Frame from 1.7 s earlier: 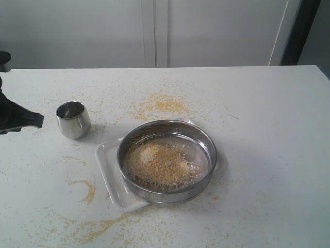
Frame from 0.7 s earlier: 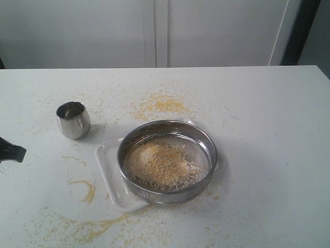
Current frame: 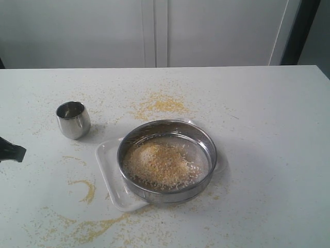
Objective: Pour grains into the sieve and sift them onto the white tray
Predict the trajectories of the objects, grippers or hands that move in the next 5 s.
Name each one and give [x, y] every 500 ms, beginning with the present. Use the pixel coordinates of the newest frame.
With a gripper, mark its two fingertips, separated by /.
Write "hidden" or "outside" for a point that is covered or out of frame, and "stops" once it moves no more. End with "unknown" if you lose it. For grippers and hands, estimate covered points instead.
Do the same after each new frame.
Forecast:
robot's right gripper: outside outside outside [323, 64]/[323, 64] [242, 111]/[242, 111] [204, 126]/[226, 115] [190, 135]/[216, 122] [182, 133]/[206, 121] [186, 144]/[208, 131] [191, 146]/[203, 138] [193, 141]/[196, 139]

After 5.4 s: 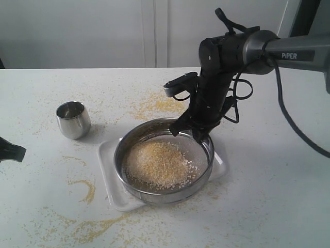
round metal sieve: [164, 160] [153, 153] [156, 129] [169, 130] [170, 132] [170, 135] [171, 137] [170, 139] [170, 141] [172, 135] [174, 138]
robot's right gripper: [196, 140]/[198, 139] [187, 135]/[189, 134] [188, 119]/[190, 119] [202, 121]/[204, 121] [202, 121]/[204, 120] [203, 124]/[204, 124] [204, 128]/[205, 127] [207, 125]/[209, 125] [203, 125]/[204, 125] [205, 125]/[207, 125] [203, 120]/[205, 120]

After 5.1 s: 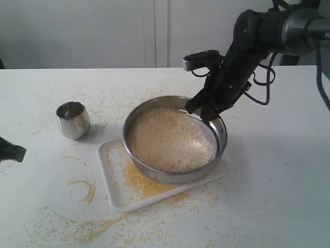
round metal sieve: [175, 139] [167, 134] [166, 138] [164, 142] [162, 146] [160, 149] [163, 133] [159, 137] [161, 150] [157, 129] [150, 135]
robot's right gripper: [203, 121]/[204, 120] [196, 118]/[197, 117] [199, 118]/[200, 118] [202, 124]/[204, 124] [191, 123]/[193, 123] [190, 125]/[192, 125] [198, 130]/[199, 129] [192, 123]/[193, 122] [189, 122]/[190, 121] [188, 118]/[189, 117] [186, 121]/[188, 120]

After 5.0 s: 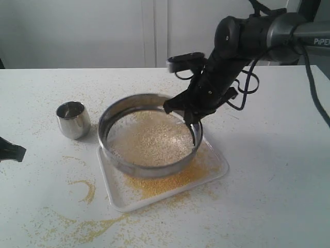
round metal sieve: [150, 135] [148, 149] [162, 150] [160, 150] [162, 145] [167, 155] [163, 159] [153, 148] [153, 132] [149, 129] [152, 145]
robot's right gripper: [186, 121]/[188, 120] [179, 123]/[181, 122] [189, 123]/[190, 122] [195, 119]/[196, 118] [185, 115]/[187, 114] [194, 120]/[196, 119] [195, 124]/[196, 124] [187, 123]/[188, 123] [180, 116]/[182, 116] [181, 113]/[182, 112] [186, 116]/[188, 115]

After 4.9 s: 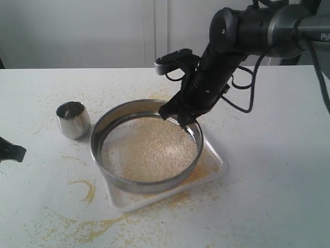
round metal sieve: [147, 146] [172, 142] [227, 118] [246, 107] [245, 111] [241, 116] stops
robot's right gripper: [181, 122]/[183, 121] [203, 119]/[204, 118] [260, 107]/[262, 107] [283, 98]/[285, 99] [279, 108]/[280, 108] [274, 116]/[277, 117] [270, 105]/[285, 106] [277, 76]/[277, 76] [294, 70]/[294, 70] [311, 85]/[311, 85] outside

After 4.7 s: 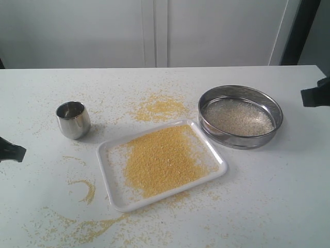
robot's right gripper: [323, 86]/[323, 85] outside outside outside outside outside outside outside outside stops

